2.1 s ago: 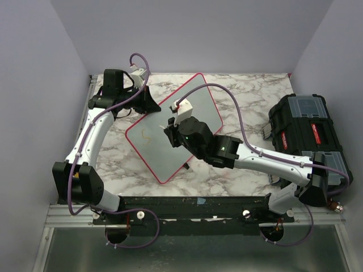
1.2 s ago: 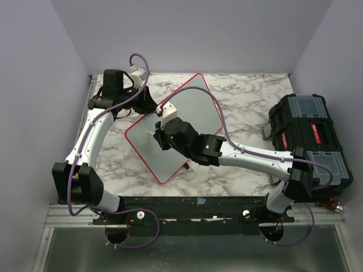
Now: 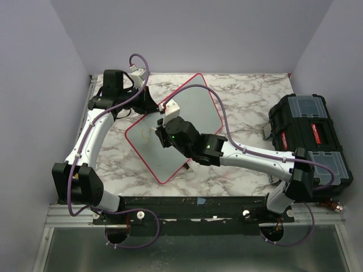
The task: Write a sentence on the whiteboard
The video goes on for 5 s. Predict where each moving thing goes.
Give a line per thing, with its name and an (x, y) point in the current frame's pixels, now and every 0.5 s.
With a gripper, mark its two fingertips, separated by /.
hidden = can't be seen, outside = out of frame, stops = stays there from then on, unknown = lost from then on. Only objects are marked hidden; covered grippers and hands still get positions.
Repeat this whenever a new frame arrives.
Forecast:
white marker: (158, 131) (156, 130) (155, 129) (157, 133) (160, 136) (162, 137) (166, 136) (170, 135) (173, 133) stops
robot's right gripper: (157, 131)/(158, 130) (152, 125)/(153, 125) (152, 127)/(153, 127) (156, 132)/(157, 132) (160, 136)/(161, 135) (162, 136)/(163, 136) (161, 132)/(162, 131) (171, 134)/(172, 133) (172, 133)/(173, 133) (172, 131)/(173, 130) (174, 131)/(175, 131)

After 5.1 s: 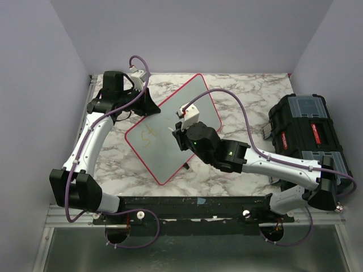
white marker: (175, 132) (174, 132) (168, 132) (162, 132) (162, 134) (165, 137) (164, 136) (162, 132) (165, 127) (173, 122) (169, 125)
robot's right gripper: (174, 131)/(175, 131) (174, 131)/(175, 131) (166, 132)/(167, 131) (160, 130)/(161, 130) (161, 131)/(162, 130) (166, 136)/(167, 135) (165, 135)/(166, 134) (162, 129)/(163, 128) (165, 125)/(166, 124) (172, 120)/(173, 120) (168, 124)/(169, 123)

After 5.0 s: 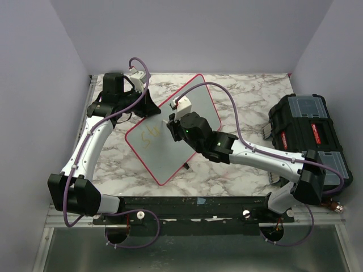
white marker: (169, 125) (168, 127) (170, 131) (171, 127) (170, 125) (170, 125) (175, 125) (183, 121) stops
robot's right gripper: (168, 124)/(169, 123) (166, 126)/(167, 125) (169, 131)/(170, 130) (170, 125)/(171, 125) (169, 123)/(170, 123) (168, 124)/(169, 123) (175, 125)/(176, 124) (184, 119)/(185, 118) (185, 120)/(186, 120) (184, 120)/(185, 120) (182, 121)/(183, 121)

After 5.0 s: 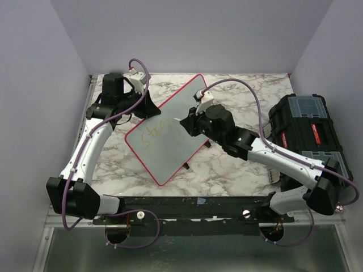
white marker: (183, 122) (180, 123) (177, 121) (174, 120) (174, 122) (175, 125) (174, 122) (176, 122) (177, 121) (180, 118) (184, 114)
robot's right gripper: (182, 121)/(183, 121) (180, 123)/(180, 122) (177, 122)/(178, 121) (173, 120)/(174, 119) (173, 121)/(174, 121) (175, 124)/(176, 124) (174, 120)/(175, 120) (175, 116)/(176, 116) (178, 121)/(179, 120) (182, 118)/(183, 118) (183, 113)/(184, 113)

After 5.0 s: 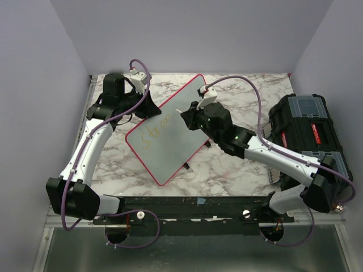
white marker: (184, 114) (180, 113) (178, 114) (179, 117) (179, 114) (178, 113) (181, 118) (184, 124) (183, 120) (188, 111) (193, 108)
robot's right gripper: (183, 113)/(184, 113) (179, 112)/(180, 112) (176, 114)/(177, 114) (178, 117)/(179, 117) (179, 113)/(180, 113) (178, 111)/(179, 111) (181, 117)/(182, 117) (183, 125)/(184, 124) (182, 127)/(183, 126) (187, 110)/(189, 110) (193, 107)/(194, 107)

